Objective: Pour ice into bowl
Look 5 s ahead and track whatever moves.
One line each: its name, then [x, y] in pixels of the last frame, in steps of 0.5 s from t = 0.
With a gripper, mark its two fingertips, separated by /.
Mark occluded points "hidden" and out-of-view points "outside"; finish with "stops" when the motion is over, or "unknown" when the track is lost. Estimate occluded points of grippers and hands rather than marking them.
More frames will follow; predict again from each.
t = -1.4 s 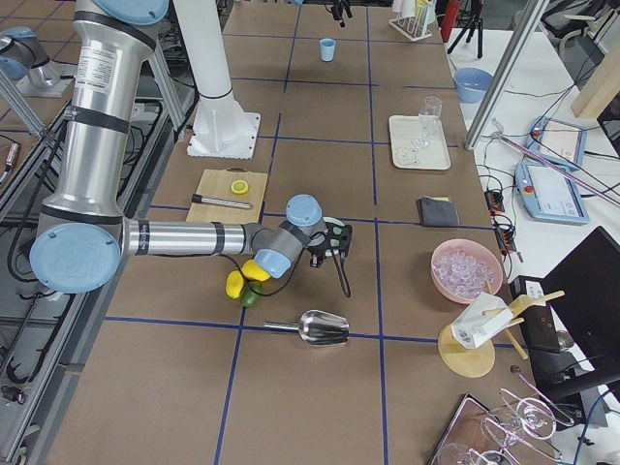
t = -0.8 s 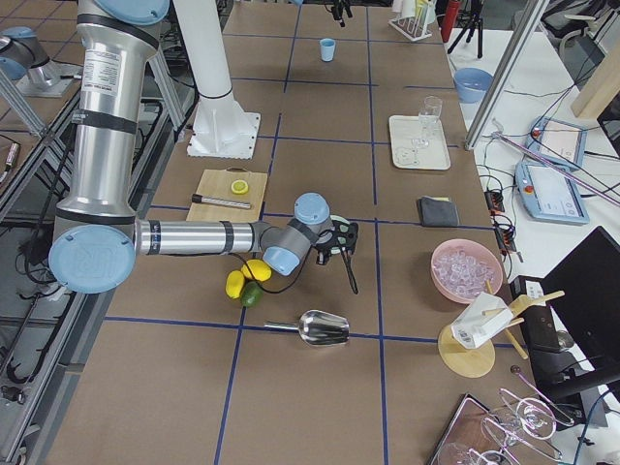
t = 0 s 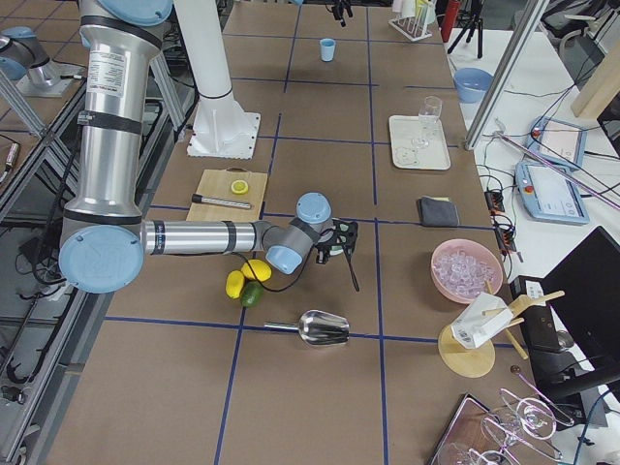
robot's left gripper: [350, 16]/[343, 25] [350, 16]/[343, 25] [349, 16]/[342, 25] [346, 16]/[339, 23] outside/[347, 6] outside outside outside/[350, 1] outside/[346, 2] outside/[341, 2] outside
robot's right gripper: [328, 250]/[328, 254] [328, 240]/[325, 260] [333, 238]/[328, 266] [337, 260]/[334, 290] [337, 290]/[338, 323] [338, 295]/[343, 328] [344, 290]/[350, 323] [341, 275]/[346, 307] [341, 262]/[343, 294] stops

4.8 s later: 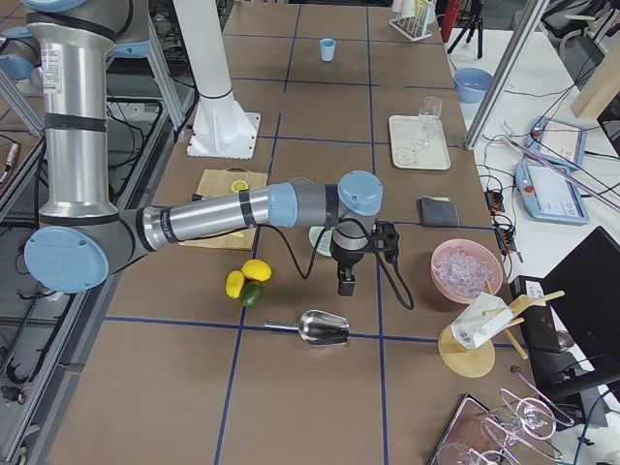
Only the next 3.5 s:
robot's right gripper: [340, 260]/[342, 291] [339, 259]/[342, 291] [340, 260]/[342, 291] [339, 260]/[342, 292] [340, 260]/[342, 291] [339, 260]/[341, 292] [332, 267]/[336, 299] [327, 276]/[333, 308]

